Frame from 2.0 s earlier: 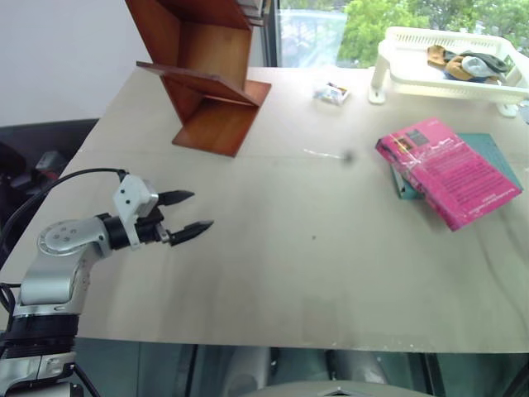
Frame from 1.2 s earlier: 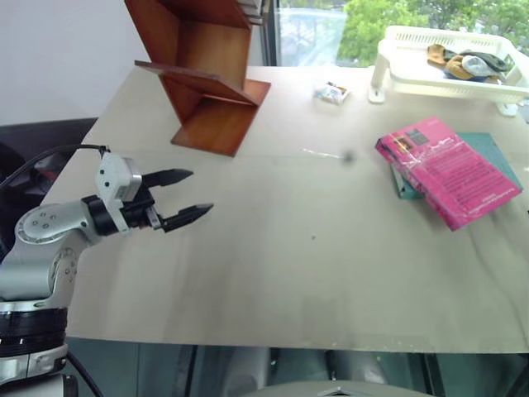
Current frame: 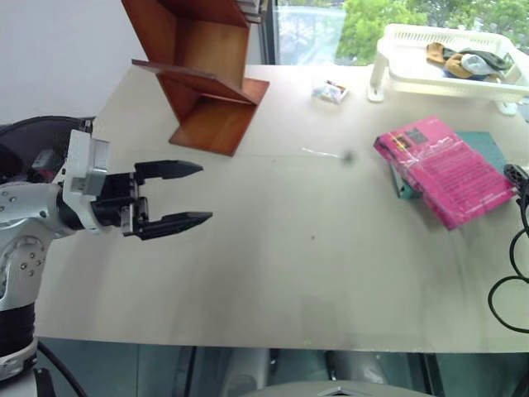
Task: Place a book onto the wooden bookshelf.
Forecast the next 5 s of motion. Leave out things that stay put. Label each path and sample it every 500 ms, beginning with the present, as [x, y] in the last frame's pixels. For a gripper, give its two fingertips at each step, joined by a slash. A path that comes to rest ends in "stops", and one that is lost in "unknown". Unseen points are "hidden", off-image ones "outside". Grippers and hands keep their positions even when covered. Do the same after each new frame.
pink book: [443, 170] [421, 167] [397, 164] [365, 160] [342, 160] [320, 166] [320, 168] [324, 169] [320, 172] [317, 175] [310, 216]
teal book: [450, 165] [431, 162] [409, 160] [380, 158] [365, 160] [357, 176] [362, 185] [366, 187] [362, 191] [359, 194] [344, 222]
left gripper: [203, 169]/[213, 214] [204, 171]/[212, 217] [203, 172]/[212, 218] [198, 177]/[207, 222] [197, 174]/[207, 218] [198, 173]/[208, 217] [199, 175]/[209, 218] [198, 176]/[209, 219] [197, 178]/[208, 221] stops
right gripper: [504, 169]/[508, 166] [478, 170]/[483, 167] [450, 175]/[455, 172] [419, 184]/[442, 181] [403, 200]/[418, 192] [380, 243]/[384, 224] [372, 266]/[371, 242] [406, 224]/[416, 206] [387, 206]/[401, 187] [369, 188]/[386, 167] [365, 214]/[371, 184]

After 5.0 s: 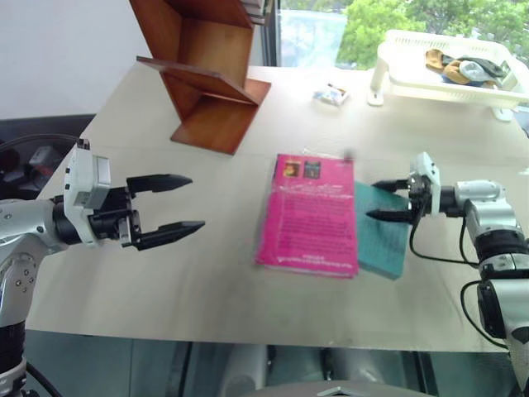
pink book: [310, 216] [312, 232] [312, 232] [315, 231] [317, 230] [318, 229] [319, 229] [318, 228] [310, 230] [313, 235] [315, 233]
teal book: [344, 222] [342, 231] [342, 231] [344, 231] [348, 231] [350, 231] stops
left gripper: [193, 181]/[206, 222] [193, 179]/[206, 222] [203, 186]/[212, 229] [241, 203]/[246, 224] [264, 211]/[267, 223] [277, 212]/[279, 227] [275, 219]/[278, 231] [273, 225]/[276, 231] [264, 229]/[267, 233] [264, 234]/[268, 237] [275, 233]/[276, 237]
right gripper: [365, 214]/[371, 184] [369, 223]/[372, 193] [415, 217]/[422, 191] [456, 259]/[451, 217] [473, 281]/[464, 231] [479, 285]/[473, 236] [479, 285]/[472, 237] [480, 283]/[474, 234] stops

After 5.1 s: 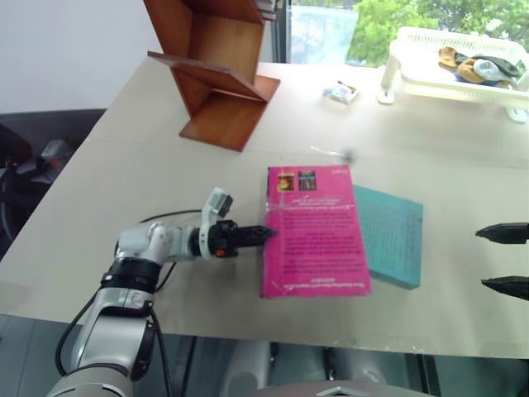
pink book: [315, 232] [312, 237] [313, 230] [324, 196] [334, 162] [326, 110] [295, 71] [264, 33] [232, 36] [215, 46] [211, 49]
left gripper: [277, 232]/[278, 237] [273, 235]/[274, 240] [271, 227]/[272, 233] [275, 202]/[275, 208] [279, 177]/[278, 184] [269, 133]/[269, 136] [245, 89]/[246, 82] [221, 44]/[224, 27] [202, 44]/[204, 27] [193, 51]/[196, 30] [188, 55]/[190, 29]
right gripper: [481, 281]/[475, 233] [480, 279]/[474, 232] [484, 270]/[478, 224] [498, 251]/[491, 207] [513, 232]/[504, 190] [527, 214]/[517, 168] outside outside outside outside outside

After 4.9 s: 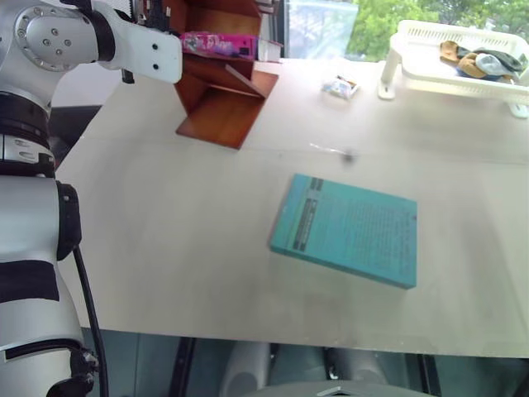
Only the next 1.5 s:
pink book: [212, 48] [210, 52] [202, 55] [209, 57]
left gripper: [192, 55]/[195, 30] [172, 56]/[170, 24] [155, 57]/[179, 110] [177, 175]/[196, 205]

